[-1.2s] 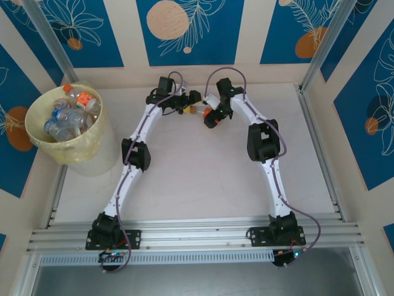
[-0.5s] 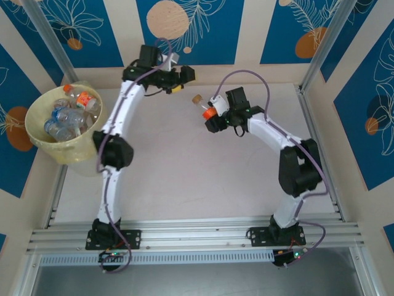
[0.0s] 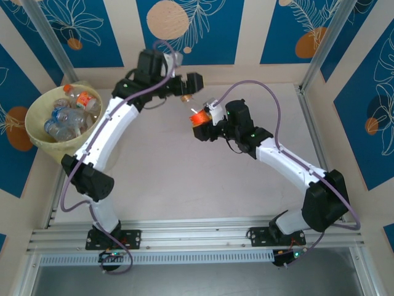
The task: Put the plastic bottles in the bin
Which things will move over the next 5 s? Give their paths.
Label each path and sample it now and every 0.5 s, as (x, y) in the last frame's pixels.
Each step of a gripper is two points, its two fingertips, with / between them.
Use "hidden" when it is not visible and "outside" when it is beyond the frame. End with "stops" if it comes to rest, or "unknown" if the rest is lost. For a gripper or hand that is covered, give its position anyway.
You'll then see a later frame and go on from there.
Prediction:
orange-label plastic bottle with gold cap: (197, 115) (187, 117) (148, 110) hidden hidden (54, 131) (54, 132) (53, 132) (48, 128) (45, 126) (45, 126)
robot's left gripper: (183, 85)/(202, 82) (184, 100)/(194, 99) (154, 94)/(163, 93) (31, 89)/(49, 83) (23, 105)/(37, 101) (18, 92)/(53, 81) (128, 92)/(149, 94) (78, 114)/(106, 104) (71, 126)/(93, 111) (86, 111)/(105, 99) (151, 126)/(171, 133)
robot's right gripper: (193, 128)/(202, 121) (183, 129)/(191, 121) (175, 129)/(190, 115) (195, 121)/(213, 110) (197, 123)/(215, 113) (198, 124)/(217, 115) (219, 115)/(240, 112) (245, 119)/(266, 122) (244, 121)/(265, 125) (244, 121)/(265, 126) (263, 133)/(284, 140)

